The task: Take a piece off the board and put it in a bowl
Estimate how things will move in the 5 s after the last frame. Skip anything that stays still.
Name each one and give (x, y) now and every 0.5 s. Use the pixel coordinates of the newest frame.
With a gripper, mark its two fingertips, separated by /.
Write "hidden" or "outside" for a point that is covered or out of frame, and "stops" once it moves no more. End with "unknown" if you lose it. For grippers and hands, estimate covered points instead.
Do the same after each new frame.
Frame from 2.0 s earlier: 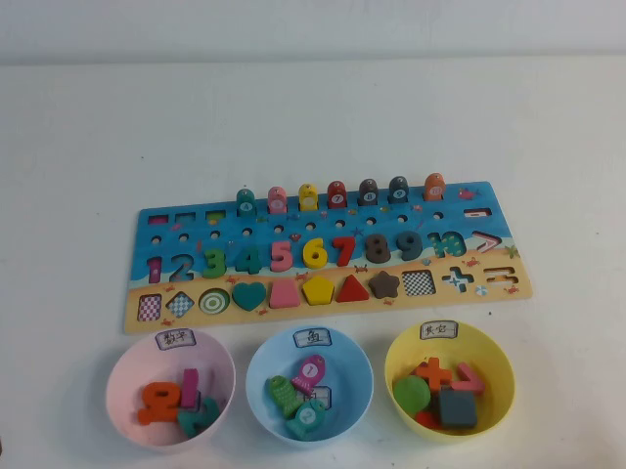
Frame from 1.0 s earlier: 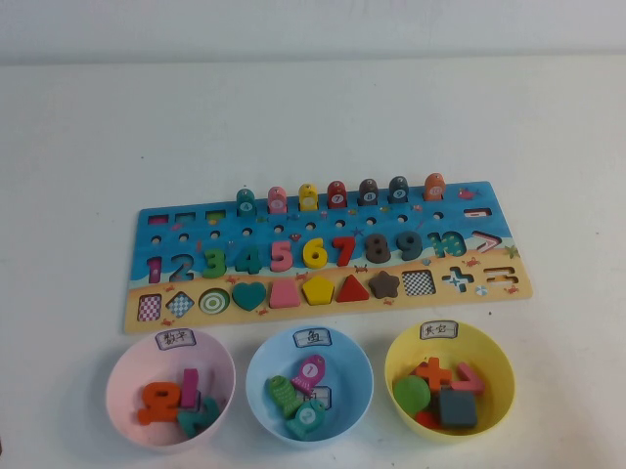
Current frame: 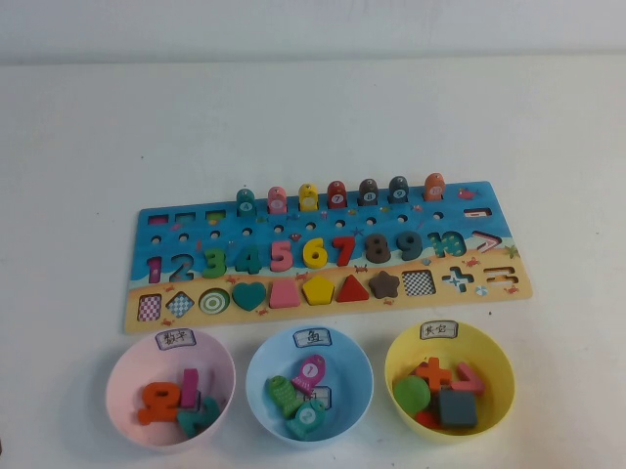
robot's right gripper: outside outside (549, 294)/(549, 294) (465, 248)/(465, 248) (405, 237)/(430, 234) (397, 230)/(424, 227) (400, 230)/(427, 227) (395, 235)/(422, 233) (395, 235)/(423, 233) (394, 226)/(422, 224) (402, 240)/(431, 238)

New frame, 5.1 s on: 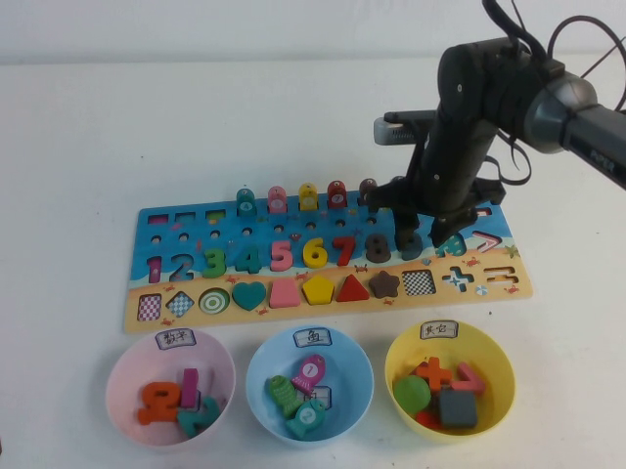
dark blue-grey number 9 piece: (409, 245) (409, 245) (409, 245) (409, 245) (411, 241) (413, 213) (387, 188) (300, 244) (218, 339) (206, 384) (198, 390)
robot's right gripper: (402, 242)/(432, 240) (398, 244)/(431, 242) (393, 246)/(426, 243) (402, 246)/(423, 243) (403, 244)/(424, 241) (408, 215)/(429, 211) (382, 169)/(405, 163) (283, 236)/(307, 224) (201, 339)/(224, 320) (198, 387)/(220, 369) (182, 382)/(205, 365)

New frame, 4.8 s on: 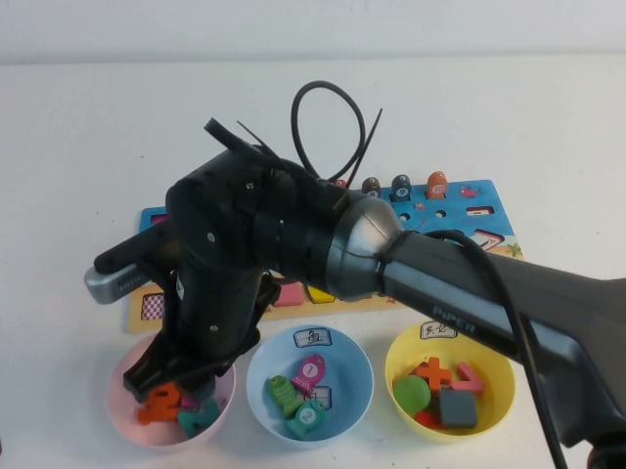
dark blue-grey number 9 piece: (200, 388) (196, 393) (200, 398) stops
robot's right gripper: (189, 388)/(212, 371) (186, 391)/(209, 375) (195, 399)/(217, 383) (190, 403)/(223, 378) (184, 356)/(189, 352) (303, 375)/(303, 375) (394, 362)/(394, 361) (511, 334)/(511, 334) outside outside outside

